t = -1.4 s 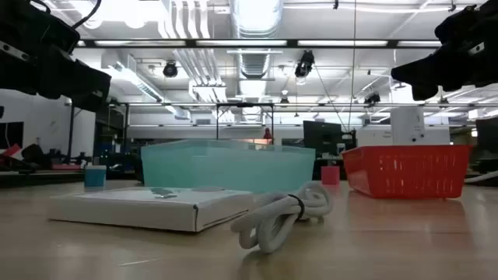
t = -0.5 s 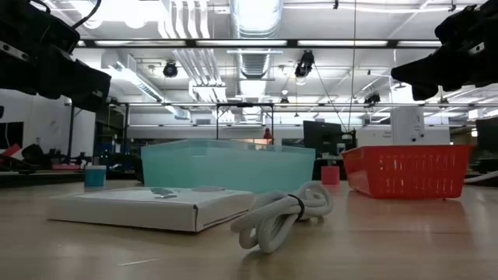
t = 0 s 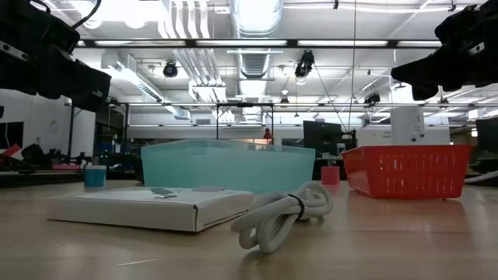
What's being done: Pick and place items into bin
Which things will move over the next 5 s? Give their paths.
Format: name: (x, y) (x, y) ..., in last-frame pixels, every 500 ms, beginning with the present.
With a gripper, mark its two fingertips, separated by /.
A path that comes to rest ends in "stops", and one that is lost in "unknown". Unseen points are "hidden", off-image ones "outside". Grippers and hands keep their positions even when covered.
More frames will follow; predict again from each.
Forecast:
robot's left gripper: (108, 91)/(108, 91) (108, 91)/(108, 91) (108, 91)/(108, 91) (108, 91)/(108, 91) (108, 91)/(108, 91) (108, 91)/(108, 91) (108, 91)/(108, 91) (108, 91)/(108, 91) (108, 90)/(108, 90) (109, 86)/(109, 86) (115, 79)/(115, 79)

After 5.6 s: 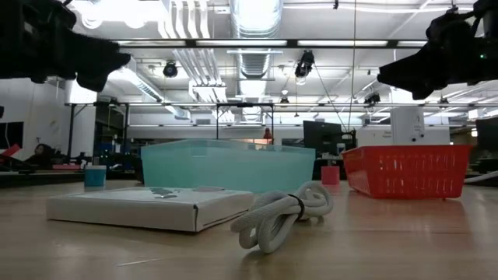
robot's left gripper: (133, 64)/(122, 54) (137, 50)/(129, 38) (140, 60)/(132, 49) (142, 65)/(134, 56) (144, 63)/(138, 53) (161, 62)/(157, 52) (173, 54)/(171, 46) stops
robot's right gripper: (376, 72)/(375, 79) (367, 67)/(368, 76) (360, 72)/(361, 78) (355, 78)/(357, 85) (341, 83)/(346, 88) (335, 92)/(341, 95) (342, 103)/(350, 105) (334, 128)/(342, 130) (324, 146)/(333, 146) (321, 160)/(333, 158) (325, 167)/(337, 164)

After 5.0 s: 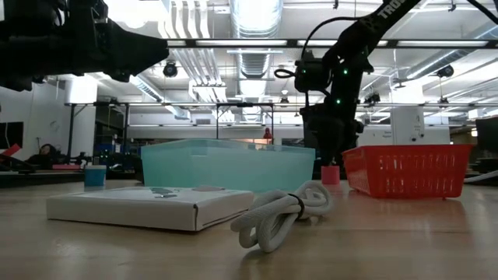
small pink cup: (330, 175) (330, 175) (330, 175) (330, 175) (330, 175) (330, 175) (331, 175) (330, 168) (328, 152) (329, 137) (330, 130)
robot's right gripper: (325, 167)/(337, 164) (326, 172)/(337, 168) (326, 175)/(336, 171) (326, 175)/(336, 171) (326, 175)/(336, 171) (328, 174)/(333, 172) (329, 174)/(333, 172) (329, 168)/(334, 167) (326, 148)/(331, 149) (328, 133)/(333, 135) (329, 126)/(333, 128)

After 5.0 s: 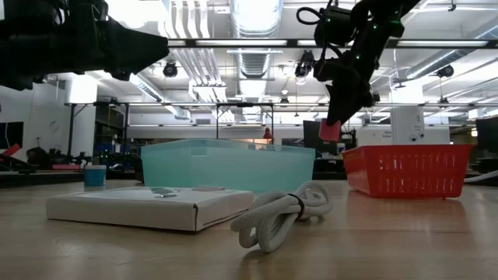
small pink cup: (330, 130) (334, 129) (342, 129) (351, 129) (358, 130) (360, 133) (362, 137) hidden hidden hidden hidden
robot's right gripper: (329, 126)/(333, 128) (334, 125)/(338, 127) (339, 124)/(343, 127) (350, 124)/(353, 128) (360, 124)/(362, 127) (365, 123)/(364, 126) (362, 131)/(361, 134) (365, 143)/(363, 145) (366, 154)/(363, 155) (374, 172)/(371, 172) (374, 172)/(371, 173)

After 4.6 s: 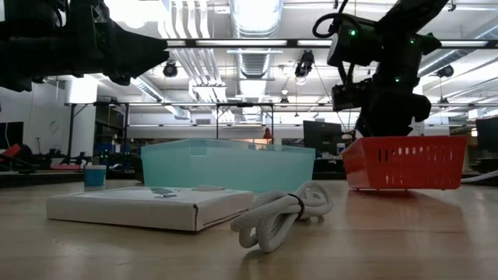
robot's right gripper: (373, 174)/(370, 174) (375, 172)/(371, 173) (370, 167)/(367, 169) (364, 117)/(360, 125) (408, 63)/(387, 81) outside/(477, 79) outside outside outside outside outside

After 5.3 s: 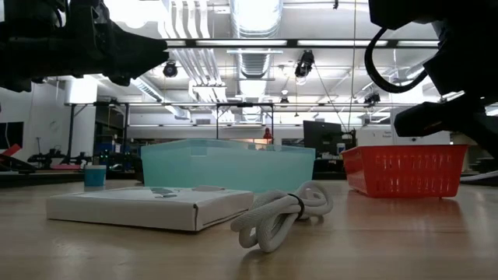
bundled black cable: hidden hidden hidden hidden hidden hidden (395, 81) (334, 56) (323, 52) (312, 48) (305, 45)
robot's left gripper: (171, 55)/(169, 46) (171, 55)/(169, 46) (171, 55)/(169, 46) (171, 55)/(169, 46) (171, 55)/(169, 46) (171, 55)/(169, 46) (171, 55)/(169, 46) (171, 55)/(169, 46) (171, 55)/(169, 46) (198, 55)/(195, 46) (262, 50)/(262, 41)
robot's right gripper: outside outside outside outside outside (489, 109)/(489, 109) (366, 30)/(366, 30) (324, 22)/(324, 22) (321, 13)/(320, 13) (308, 21)/(308, 21) (308, 19)/(308, 19)

